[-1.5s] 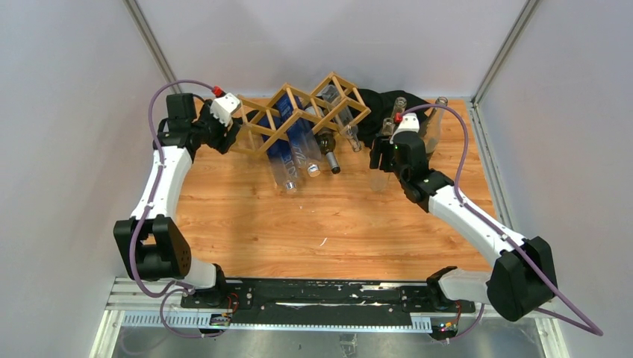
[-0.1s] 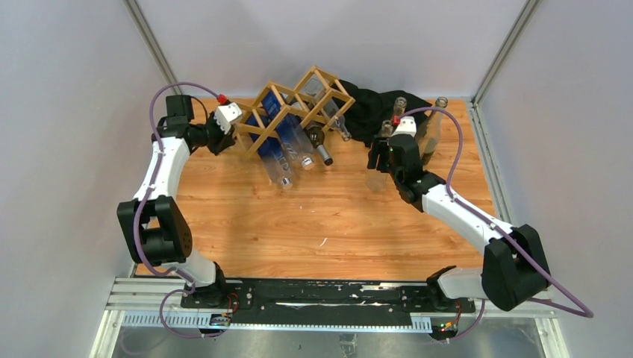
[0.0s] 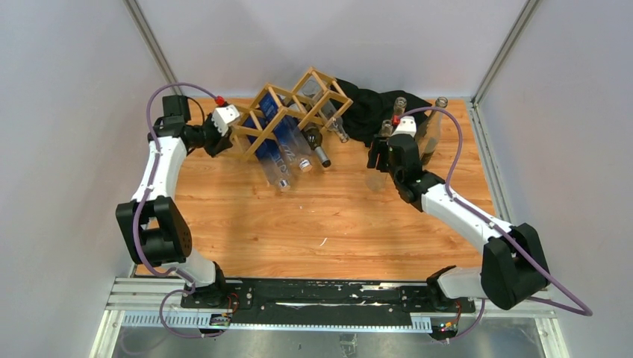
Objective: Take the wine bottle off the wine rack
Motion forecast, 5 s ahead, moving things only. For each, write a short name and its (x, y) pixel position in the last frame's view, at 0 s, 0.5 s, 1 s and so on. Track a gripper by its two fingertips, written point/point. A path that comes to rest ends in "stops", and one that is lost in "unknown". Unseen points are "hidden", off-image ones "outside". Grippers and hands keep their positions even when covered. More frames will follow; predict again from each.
blue square bottle: (287, 131) (285, 136) (283, 141) (282, 142) (282, 142) (282, 142) (282, 143) (283, 145) (290, 157) (300, 176) (306, 197)
robot's left gripper: (230, 142)/(231, 144) (223, 153)/(225, 156) (214, 140)/(221, 157) (206, 120)/(220, 145) (203, 107)/(222, 129) (203, 111)/(225, 128) (210, 122)/(230, 140) (229, 138)/(244, 162) (237, 146)/(245, 177) (255, 155)/(255, 189) (278, 181)/(271, 214)
robot's right gripper: (372, 152)/(391, 153) (371, 152)/(390, 154) (370, 150)/(389, 152) (370, 144)/(397, 148) (320, 150)/(348, 147) (277, 167)/(302, 161) (274, 164)/(298, 162) (278, 162)/(294, 163) (290, 177)/(305, 179) (301, 189)/(316, 192) (315, 204)/(329, 206)

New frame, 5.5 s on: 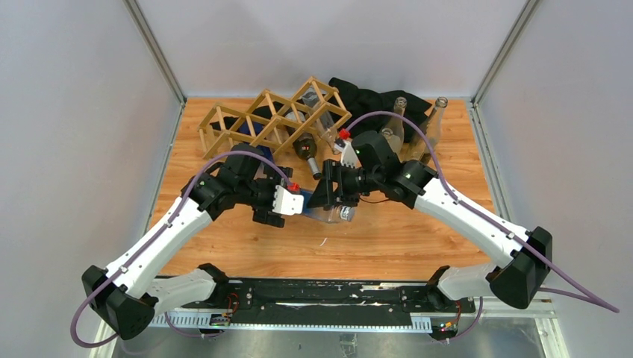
blue square bottle: (305, 201) (299, 202) (295, 199) (302, 187) (303, 190) (332, 196) (380, 186) (399, 170) (402, 159) stops
robot's left gripper: (288, 181)/(283, 213) (286, 185)/(283, 207) (290, 198)/(292, 220) (307, 201)/(309, 221) (310, 209)/(309, 228) (299, 187)/(303, 217) (273, 155)/(288, 178) (267, 152)/(283, 177) stops
robot's right gripper: (308, 205)/(322, 207) (300, 204)/(317, 204) (325, 185)/(342, 174) (329, 180)/(343, 162) (299, 180)/(309, 159) (312, 186)/(323, 172) (367, 176)/(387, 168) (399, 151)/(420, 151) (402, 140)/(423, 143) (400, 133)/(428, 139) (401, 104)/(433, 112)

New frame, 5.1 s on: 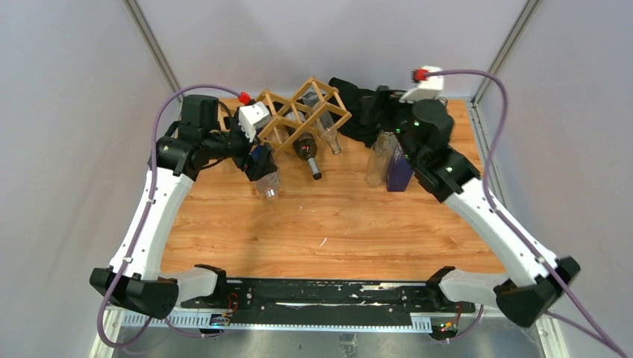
clear glass bottle: (321, 118) (321, 118) (321, 118) (321, 118) (322, 122) (328, 135) (333, 149) (333, 162) (328, 177) (317, 195) (313, 200)
robot's left gripper: (261, 143)/(278, 167) (250, 138)/(268, 160) (251, 139)/(269, 161) (253, 139)/(270, 161) (253, 139)/(271, 162) (254, 142)/(270, 166) (254, 147)/(268, 173) (261, 155)/(270, 187) (280, 164)/(283, 198) (288, 174)/(288, 208) (289, 197)/(287, 218)
robot's right gripper: (365, 99)/(396, 101) (313, 140)/(340, 135) (314, 141)/(339, 135) (321, 147)/(337, 142) (325, 150)/(333, 147) (331, 166)/(340, 164) (335, 179)/(344, 179) (341, 181)/(349, 181) (339, 192)/(346, 191) (325, 210)/(331, 206) (323, 215)/(328, 209)

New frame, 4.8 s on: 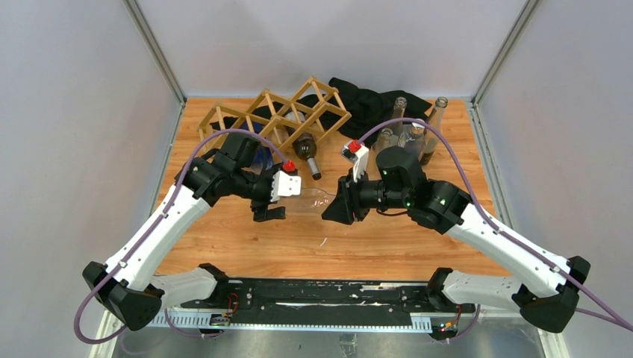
clear glass bottle: (312, 202) (316, 196) (319, 180) (318, 169) (335, 172) (387, 175) (407, 173) (417, 170) (426, 166) stops
robot's left gripper: (289, 190)/(286, 217) (290, 200)/(289, 221) (303, 186)/(304, 207) (306, 191)/(307, 210) (300, 183)/(304, 213) (274, 151)/(288, 174) (269, 149)/(285, 173) stops
robot's right gripper: (322, 216)/(328, 210) (322, 212)/(339, 195) (324, 197)/(340, 181) (295, 184)/(305, 168) (307, 184)/(320, 171) (380, 176)/(401, 172) (418, 175)/(440, 179) (437, 167)/(456, 175) (429, 155)/(447, 163) (425, 147)/(449, 159) (431, 125)/(455, 139)

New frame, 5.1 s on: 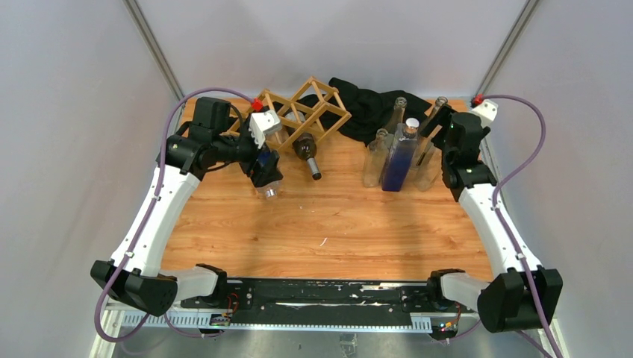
wooden lattice wine rack: (275, 120) (275, 120) (275, 120) (275, 120) (275, 120) (274, 120) (271, 121) (265, 127) stops
blue square bottle: (261, 158) (261, 158) (261, 158) (261, 158) (261, 158) (262, 160) (264, 172) (275, 186) (280, 197) (283, 206) (286, 214)
robot's left gripper: (269, 150)/(283, 175) (263, 147)/(278, 172) (217, 137)/(238, 155) (218, 141)/(238, 158) (220, 142)/(240, 160) (220, 143)/(240, 163) (227, 155)/(242, 179) (248, 166)/(252, 198) (261, 173)/(256, 205) (266, 196)/(261, 228) (270, 197)/(265, 229)
robot's right gripper: (432, 121)/(457, 135) (422, 100)/(449, 113) (304, 146)/(331, 142) (260, 175)/(284, 170) (255, 179)/(278, 176) (256, 177)/(272, 177) (263, 189)/(278, 189) (276, 199)/(291, 199) (288, 214)/(303, 212) stops

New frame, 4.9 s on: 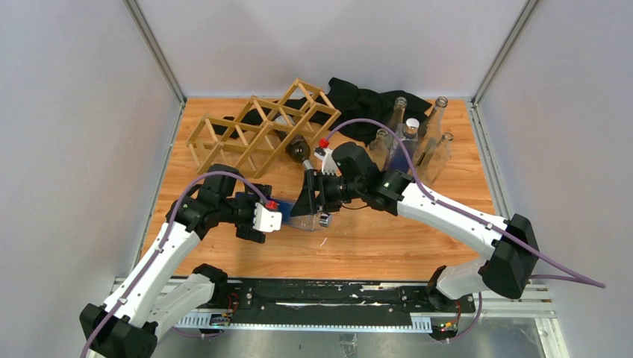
blue square bottle: (286, 213) (288, 201) (291, 182) (298, 171) (298, 180) (304, 187) (346, 189) (352, 166) (355, 159) stops
robot's left gripper: (269, 195)/(266, 227) (269, 197)/(267, 218) (276, 183)/(279, 206) (294, 186)/(298, 206) (298, 199)/(296, 218) (294, 195)/(293, 223) (266, 176)/(276, 202) (253, 171)/(264, 197) (254, 171)/(265, 197) (254, 171)/(265, 198) (253, 165)/(265, 191)
robot's right gripper: (291, 214)/(306, 213) (291, 215)/(306, 214) (296, 191)/(310, 185) (310, 182)/(318, 165) (295, 176)/(306, 156) (291, 176)/(299, 160) (332, 174)/(349, 161) (339, 147)/(359, 140) (343, 141)/(363, 136) (340, 133)/(366, 128) (339, 113)/(368, 108)

